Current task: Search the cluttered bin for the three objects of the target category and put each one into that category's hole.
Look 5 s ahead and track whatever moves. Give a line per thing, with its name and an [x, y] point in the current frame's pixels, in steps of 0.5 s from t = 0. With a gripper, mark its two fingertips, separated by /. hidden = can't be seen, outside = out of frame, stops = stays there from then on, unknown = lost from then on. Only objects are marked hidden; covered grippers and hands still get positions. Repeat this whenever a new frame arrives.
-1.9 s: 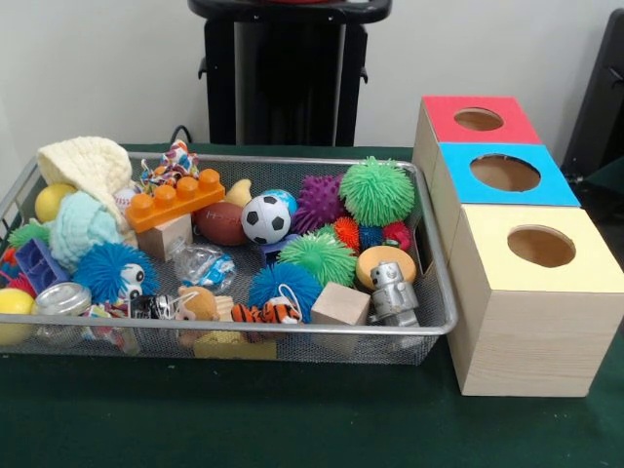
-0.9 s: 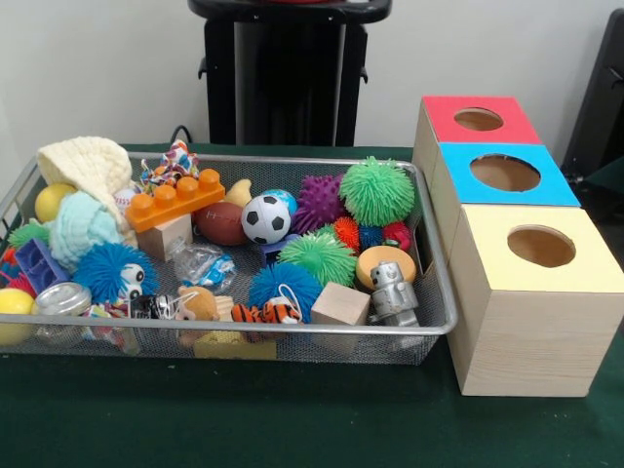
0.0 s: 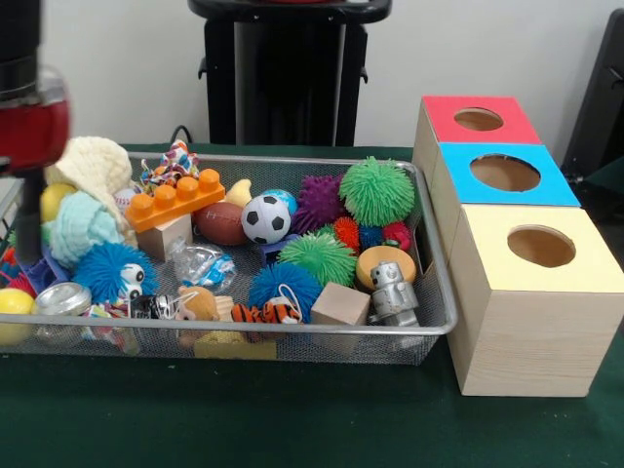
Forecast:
gripper: [2, 267]/outside [87, 229]/[22, 241] [63, 205]/outside [58, 193]/outside [118, 174]/[64, 179] [188, 146]/[138, 149] [210, 160]/[163, 164] [179, 214]/[133, 218] [148, 244]/[103, 247] [182, 228]/[138, 232] [204, 211]/[161, 213]

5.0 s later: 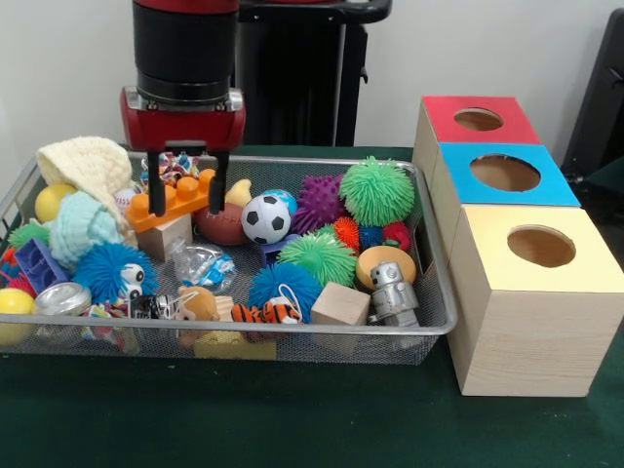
gripper: [204, 211]/[161, 213] [141, 200]/[98, 200] [104, 200]/[62, 199] [138, 219]/[98, 220] [160, 232]/[122, 235] [166, 234]/[128, 237] [178, 222]/[140, 226] [201, 219]/[164, 223] [202, 216]/[165, 220] [201, 218]/[165, 221] [208, 223]/[172, 227]

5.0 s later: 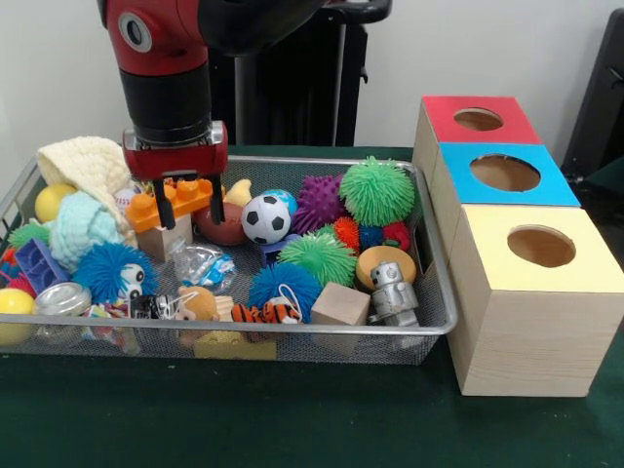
gripper: [208, 223]/[172, 227] [221, 232]/[186, 237] [222, 242]/[187, 246] [205, 244]/[172, 247] [194, 241]/[161, 244] [193, 240]/[160, 243] [189, 240]/[156, 243] [179, 238]/[146, 241] [180, 240]/[148, 244] [178, 245]/[146, 249] [171, 254]/[139, 257]

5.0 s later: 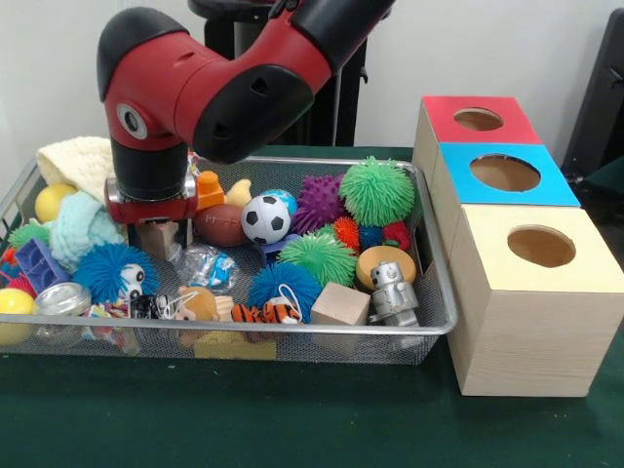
gripper: [171, 254]/[139, 257] [173, 256]/[141, 260] [169, 255]/[136, 259] [156, 241]/[123, 249] [154, 233]/[123, 245] [157, 232]/[126, 244] [158, 238]/[128, 250] [157, 235]/[131, 250] [161, 236]/[138, 252] [154, 239]/[136, 257] [148, 248]/[145, 267]

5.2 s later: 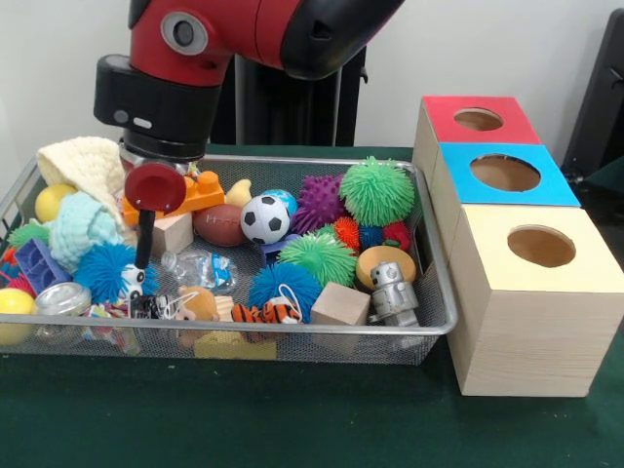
gripper: [146, 244]/[146, 264] [175, 218]/[180, 237] [199, 213]/[206, 231] [185, 220]/[191, 238] [145, 231]/[147, 249] [108, 237]/[106, 255] [110, 245]/[108, 264] [134, 240]/[135, 259] [169, 247]/[174, 266] [174, 261]/[180, 281] [174, 270]/[180, 291]

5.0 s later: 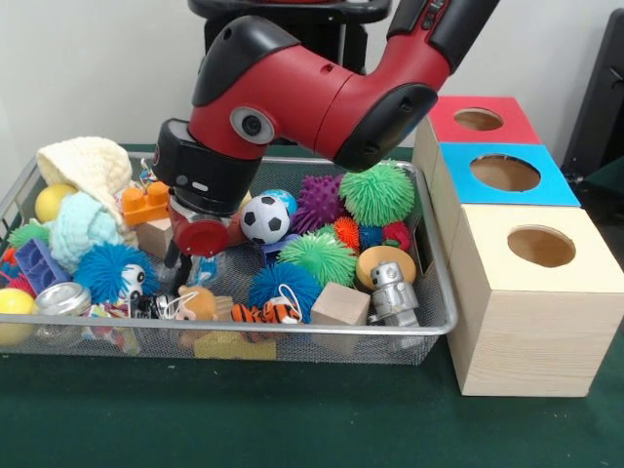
gripper: [174, 270]/[180, 291] [190, 265]/[197, 287] [219, 223]/[228, 244] [220, 218]/[229, 239] [205, 221]/[211, 242] [184, 219]/[188, 241] [175, 222]/[179, 244] [177, 245]/[182, 268] [174, 255]/[178, 277] [180, 261]/[183, 283] [186, 265]/[188, 287]

